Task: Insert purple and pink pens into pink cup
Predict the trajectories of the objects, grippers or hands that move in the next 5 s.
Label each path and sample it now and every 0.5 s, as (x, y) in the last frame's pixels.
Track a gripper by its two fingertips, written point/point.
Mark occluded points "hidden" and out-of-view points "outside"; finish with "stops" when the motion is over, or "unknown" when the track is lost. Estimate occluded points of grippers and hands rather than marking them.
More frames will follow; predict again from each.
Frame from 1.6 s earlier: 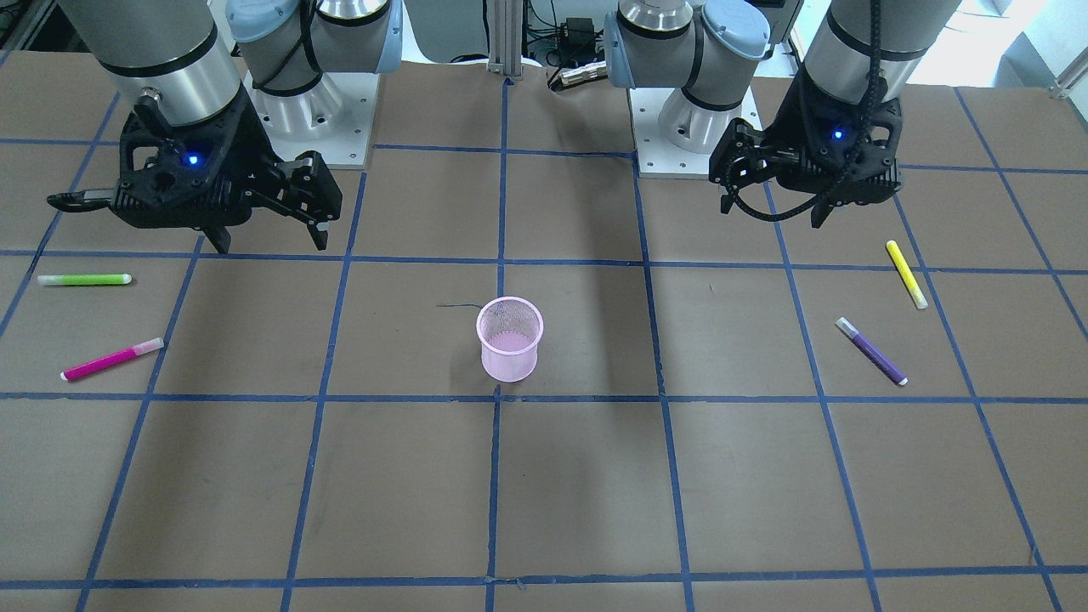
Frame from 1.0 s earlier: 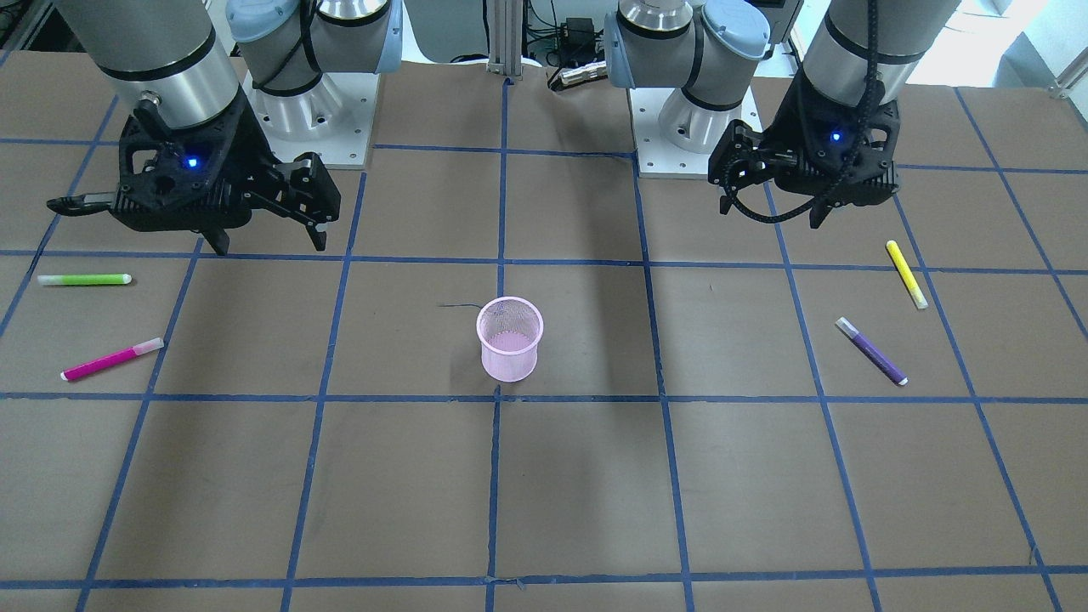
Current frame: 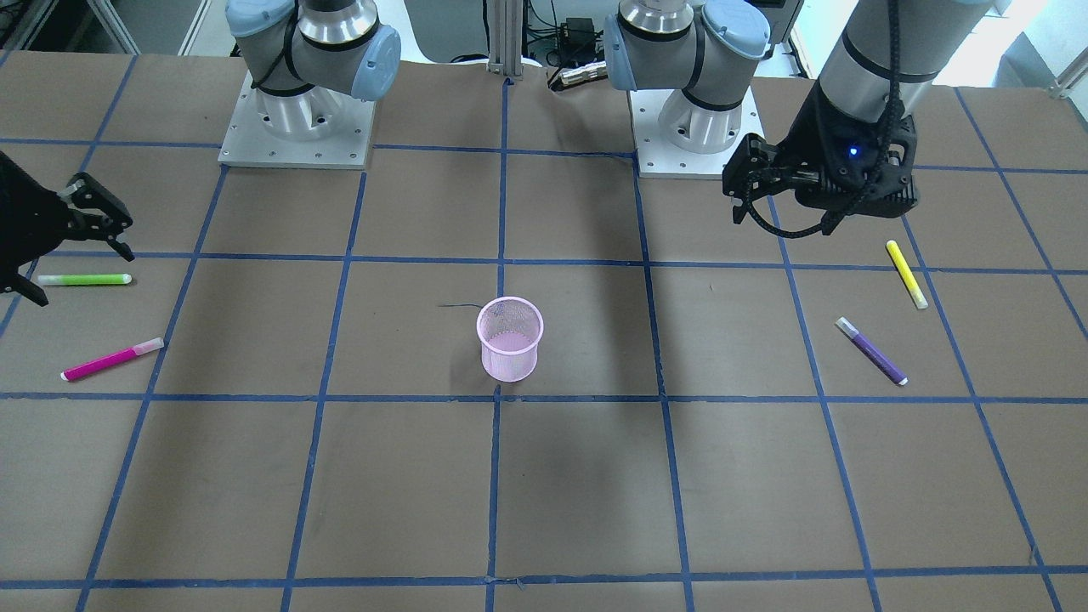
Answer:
pink pen: (112, 359) (112, 359) (112, 359) (112, 359) (112, 359) (112, 359) (112, 359) (108, 356) (94, 357) (186, 351) (302, 344)
robot's left gripper: (819, 231)/(739, 221) (855, 266)/(774, 261) (889, 288)/(814, 293) (946, 295)/(886, 311) (969, 309)/(921, 331) (963, 335)/(920, 359) (943, 348)/(902, 373) (928, 355)/(890, 380) (918, 359)/(880, 384) (910, 362)/(878, 384) (896, 371)/(882, 380)
robot's right gripper: (124, 259)/(45, 300) (59, 306)/(6, 361) (53, 333)/(32, 389) (75, 348)/(75, 394) (77, 344)/(81, 386) (87, 342)/(90, 380) (94, 352)/(95, 373) (92, 357)/(92, 367) (71, 362)/(71, 372) (139, 362)/(138, 373) (272, 345)/(271, 356)

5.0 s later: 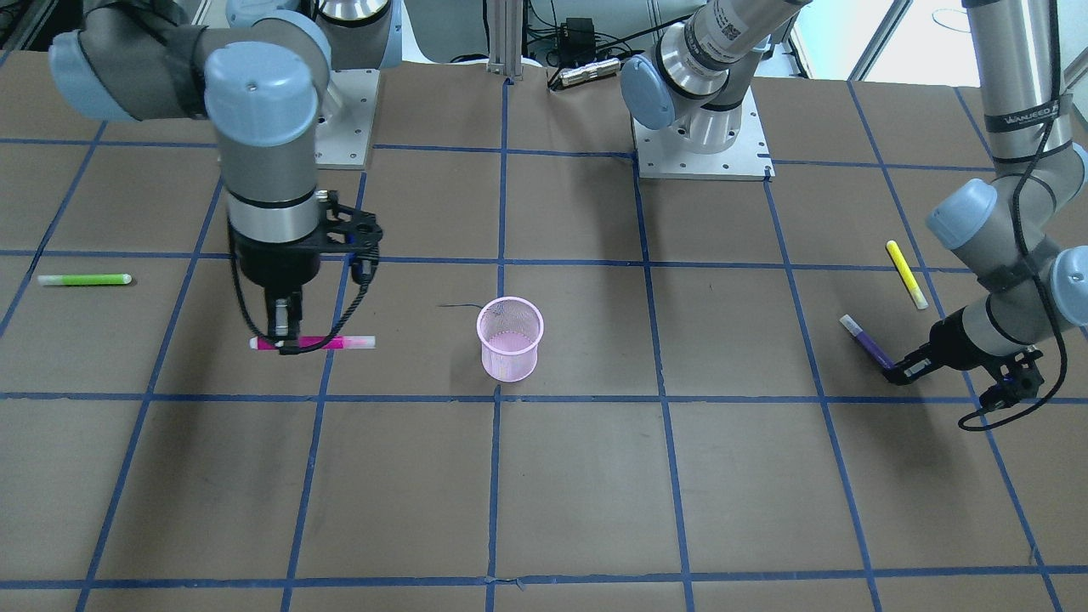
pink pen: (313, 343) (384, 314) (451, 289) (471, 305) (486, 318) (494, 325) (501, 333) stops
purple pen: (874, 350) (897, 363) (918, 374) (915, 372) (904, 373) (885, 380) (865, 386) (779, 375) (666, 359) (554, 342) (547, 339)
robot's left gripper: (895, 372)/(883, 380) (908, 388)/(900, 393) (945, 402)/(935, 407) (941, 400)/(930, 405) (944, 402)/(932, 406) (945, 403)/(934, 408) (920, 413)/(908, 417) (772, 429)/(758, 434) (620, 399)/(607, 403) (562, 370)/(549, 375) (556, 359)/(543, 364)
robot's right gripper: (286, 341)/(285, 352) (394, 287)/(392, 297) (432, 278)/(429, 287) (454, 291)/(451, 300) (471, 308)/(469, 316) (475, 292)/(464, 325) (420, 278)/(392, 315) (327, 235)/(261, 272) (295, 220)/(201, 233) (312, 218)/(223, 217) (314, 217)/(225, 217)

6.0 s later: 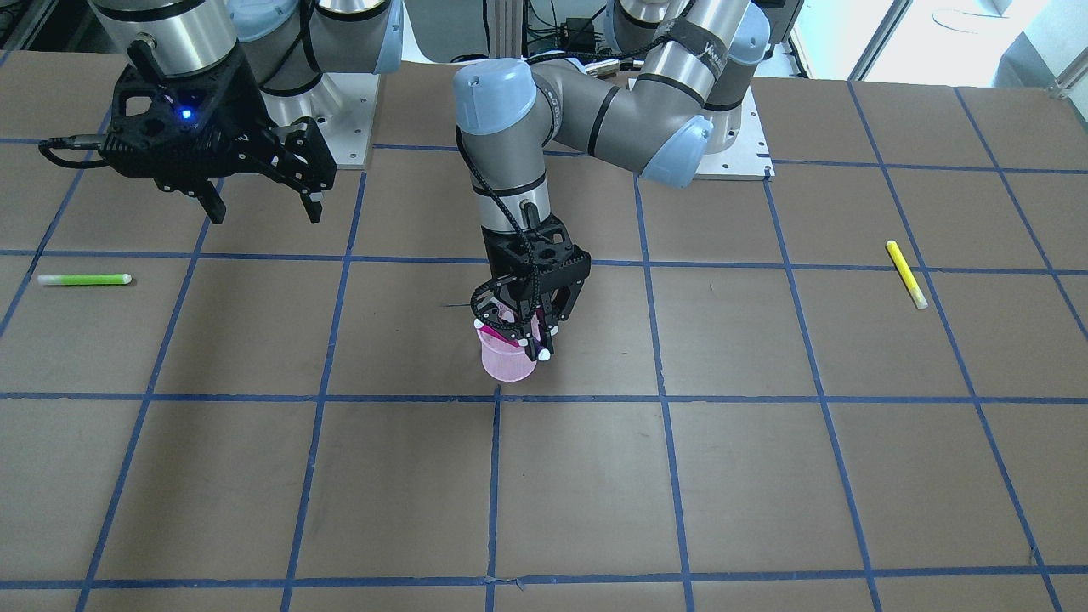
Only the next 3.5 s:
robot's left gripper: (545, 353)/(533, 358) (554, 350)/(530, 360) (570, 335)/(508, 359) (602, 345)/(532, 363) (704, 331)/(629, 336) (763, 266)/(686, 258) (771, 228)/(693, 220) (775, 226)/(697, 217)

